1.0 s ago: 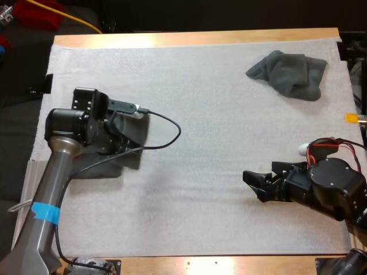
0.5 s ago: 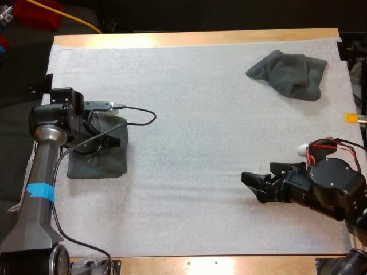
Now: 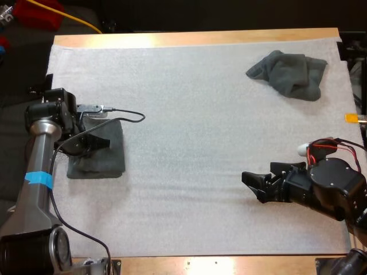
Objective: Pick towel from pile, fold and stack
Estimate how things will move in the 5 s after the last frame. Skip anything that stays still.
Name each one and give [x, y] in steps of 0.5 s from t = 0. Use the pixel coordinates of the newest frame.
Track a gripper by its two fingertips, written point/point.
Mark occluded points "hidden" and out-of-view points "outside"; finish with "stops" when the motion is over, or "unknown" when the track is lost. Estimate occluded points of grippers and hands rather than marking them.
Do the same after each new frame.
folded dark gray towel: [97, 145] [89, 152] stops
robot's left gripper: [87, 146]/[88, 146] [48, 142]/[76, 140] [83, 134]/[106, 126] [84, 135]/[107, 128] [86, 159]/[109, 153] [76, 148]/[102, 142] [68, 145]/[96, 138] [67, 153]/[96, 148] [73, 163]/[102, 160] [77, 167]/[107, 166] [68, 176]/[100, 177]
robot's right gripper: [245, 177]/[271, 159] [245, 177]/[271, 159] [244, 179]/[269, 160] [244, 178]/[270, 161] [243, 180]/[268, 162] [243, 180]/[268, 162] [245, 179]/[271, 159] [251, 180]/[278, 161] [284, 164]/[315, 152] [329, 164]/outside [348, 174]/outside

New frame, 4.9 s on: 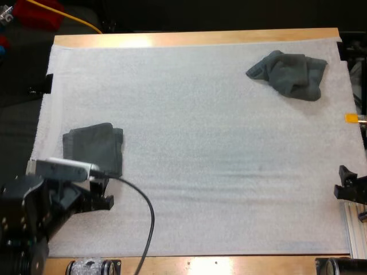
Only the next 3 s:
robot's left gripper: [73, 172]/[105, 173] [58, 201]/[93, 205] [67, 223]/[101, 229] [74, 224]/[106, 230] [83, 199]/[113, 204] stops
robot's right gripper: [345, 173]/outside [349, 188]/outside [349, 209]/outside [346, 210]/outside [333, 198]/outside stops

